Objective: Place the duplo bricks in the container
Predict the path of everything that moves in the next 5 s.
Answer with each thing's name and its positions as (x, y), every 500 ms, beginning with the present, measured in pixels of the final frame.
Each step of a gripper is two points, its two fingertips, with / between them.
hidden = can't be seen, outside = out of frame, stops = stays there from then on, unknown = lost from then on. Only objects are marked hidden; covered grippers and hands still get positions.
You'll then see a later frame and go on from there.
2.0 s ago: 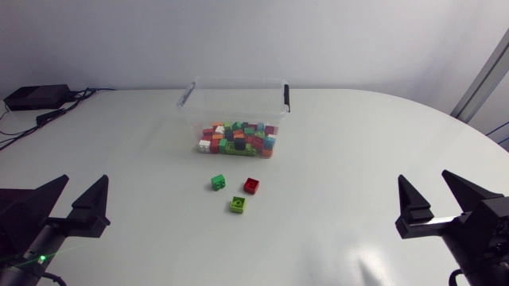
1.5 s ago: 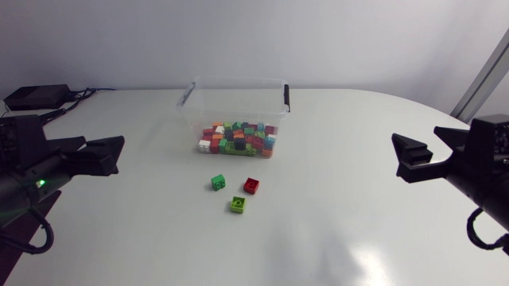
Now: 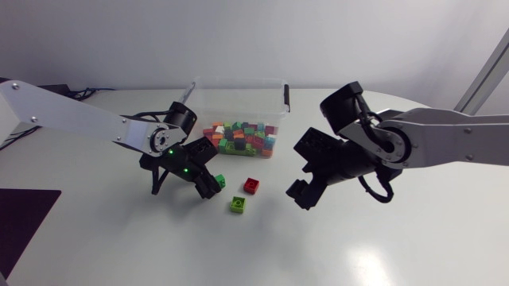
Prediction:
green duplo brick: (218, 182) (218, 182) (213, 176) (198, 139) (197, 100) (209, 91) (231, 126) (231, 126) (231, 126) (231, 126) hidden
red duplo brick: (251, 186) (251, 186) (251, 186) hidden (252, 182) (261, 157) (270, 103) (259, 83) (265, 107) (270, 127) (270, 127)
robot's left gripper: (211, 181)/(221, 195) (221, 185)/(225, 193) (216, 182)/(219, 188) (199, 150)/(203, 156) (201, 100)/(206, 104) (211, 90)/(218, 93) (190, 90)/(213, 104) (218, 153)/(227, 186) (234, 199)/(229, 232) (239, 192)/(233, 221) (240, 197)/(234, 220)
robot's right gripper: (286, 199)/(304, 175) (264, 196)/(279, 174) (251, 194)/(264, 172) (247, 198)/(257, 180) (253, 192)/(257, 184) (262, 165)/(267, 156) (269, 111)/(276, 103) (258, 90)/(266, 85) (252, 90)/(263, 83) (259, 76)/(288, 61) (293, 81)/(327, 63)

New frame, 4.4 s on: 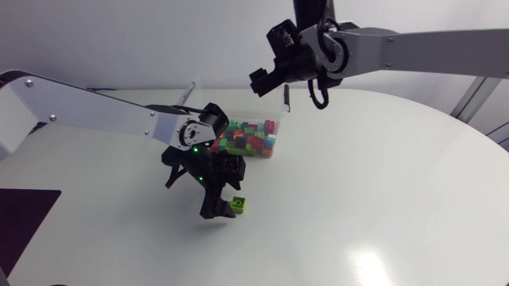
lime duplo brick: (238, 205) (238, 205) (237, 203) (226, 159) (215, 105) (208, 69) (212, 107) (214, 137) (207, 137) stops
robot's left gripper: (239, 193)/(233, 222) (241, 196)/(234, 221) (236, 204)/(234, 214) (223, 161)/(224, 173) (201, 103)/(207, 112) (208, 61)/(217, 66) (223, 53)/(233, 57) (191, 48)/(219, 58) (134, 35)/(170, 48) (74, 56)/(119, 70) (45, 97)/(97, 110)
robot's right gripper: (253, 84)/(279, 69) (286, 83)/(319, 66) (345, 91)/(388, 73) (393, 118)/(446, 107) (415, 141)/(471, 134) (410, 164)/(464, 160) (405, 176)/(458, 171) (405, 177)/(459, 170) stops

